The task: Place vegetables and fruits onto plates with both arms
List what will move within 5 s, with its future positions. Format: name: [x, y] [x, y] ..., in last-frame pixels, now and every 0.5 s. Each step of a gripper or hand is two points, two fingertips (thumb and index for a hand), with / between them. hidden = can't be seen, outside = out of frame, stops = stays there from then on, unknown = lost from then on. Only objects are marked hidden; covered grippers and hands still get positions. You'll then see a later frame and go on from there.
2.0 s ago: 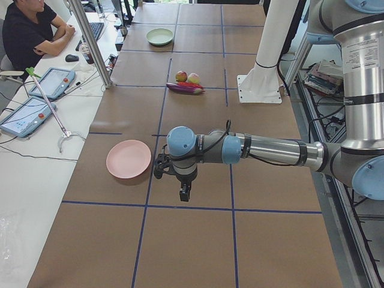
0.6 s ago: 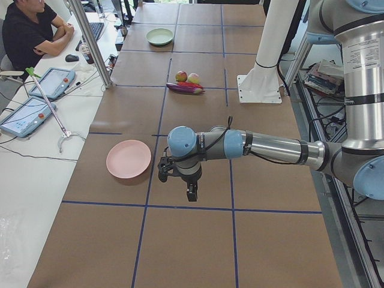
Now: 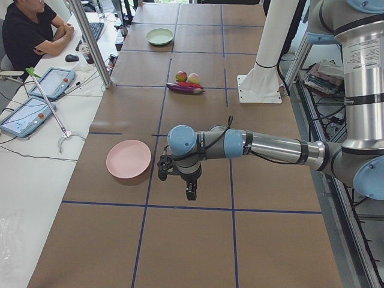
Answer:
red apple: [181, 77] [181, 77] [181, 77] [181, 77] [181, 77] [181, 77] [178, 70] [174, 63] [170, 55] [161, 39] [159, 31]
seated person's hand: [67, 25]/[73, 26] [64, 24]/[60, 23] stops
robot's left gripper: [194, 196]/[195, 175] [192, 194]/[194, 173] [190, 193]/[193, 172] [190, 193]/[193, 172] [190, 193]/[193, 172] [189, 192]/[192, 171] [188, 191]/[192, 171] [187, 187]/[191, 167] [175, 158]/[181, 139] [173, 118]/[179, 104] [180, 103]/[187, 92]
robot's right gripper: [206, 8]/[205, 4] [201, 13]/[200, 10] [190, 29]/[191, 26] [186, 55]/[188, 50] [181, 70]/[184, 65] [180, 77]/[183, 72] [179, 80]/[183, 75] [179, 79]/[183, 75] [169, 58]/[172, 54] [158, 41]/[161, 36] [160, 35]/[162, 29]

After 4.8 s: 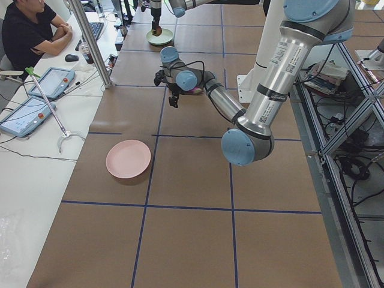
red apple: [157, 31] [161, 31] [165, 31] [168, 31] [167, 31] [165, 31] stops
purple eggplant: [185, 89] [185, 89] [185, 89] [185, 89] [181, 90] [171, 93] [154, 107] [128, 136] [121, 149] [121, 155] [121, 161]
robot's left gripper: [177, 108]/[183, 96] [185, 101]/[191, 91] [190, 96]/[195, 87] [194, 96]/[198, 87] [196, 96]/[200, 89] [191, 93]/[193, 89] [170, 109]/[170, 104] [144, 139]/[144, 134] [139, 158]/[140, 153] [138, 161]/[140, 148] [137, 157]/[140, 144]
robot's right gripper: [157, 36]/[160, 31] [163, 34]/[165, 28] [165, 32]/[167, 25] [165, 30]/[167, 24] [164, 29]/[166, 23] [164, 28]/[167, 24] [177, 44]/[181, 41] [189, 61]/[193, 57] [194, 69]/[199, 65] [195, 77]/[200, 72] [193, 82]/[199, 76]

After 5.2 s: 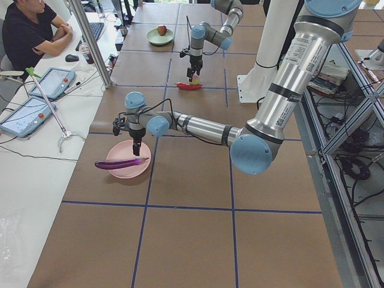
yellow-green peach: [193, 79] [185, 68] [176, 57] [167, 46] [161, 35] [158, 33] stops
red chili pepper: [189, 86] [189, 86] [189, 86] [189, 86] [189, 86] [189, 86] [186, 87] [166, 105] [145, 123] [136, 135] [134, 143]
robot's left gripper: [138, 155]/[140, 141] [149, 136]/[149, 122] [174, 107]/[175, 95] [181, 92]/[183, 80] [181, 87]/[184, 77] [182, 88]/[185, 80] [182, 88]/[183, 84] [164, 93]/[165, 90] [139, 122]/[139, 118] [124, 147]/[125, 144] [123, 150]/[124, 138]
robot's right gripper: [191, 83]/[198, 78] [190, 83]/[197, 78] [181, 69]/[187, 66] [166, 50]/[171, 46] [160, 39]/[164, 33] [159, 35]/[162, 30] [158, 35]/[162, 28] [161, 33]/[165, 27] [170, 30]/[173, 26] [178, 37]/[182, 33] [180, 41]/[184, 37]

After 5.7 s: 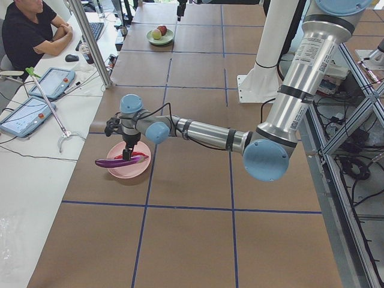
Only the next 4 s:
robot's left gripper: [129, 160]/[136, 146] [137, 177]/[145, 160] [142, 190]/[151, 170] [174, 196]/[179, 175] [186, 200]/[189, 179] [185, 202]/[187, 180] stops
robot's right gripper: [182, 24]/[185, 19] [190, 15]/[191, 10] [199, 11]/[200, 6] [203, 11]/[203, 6] stops

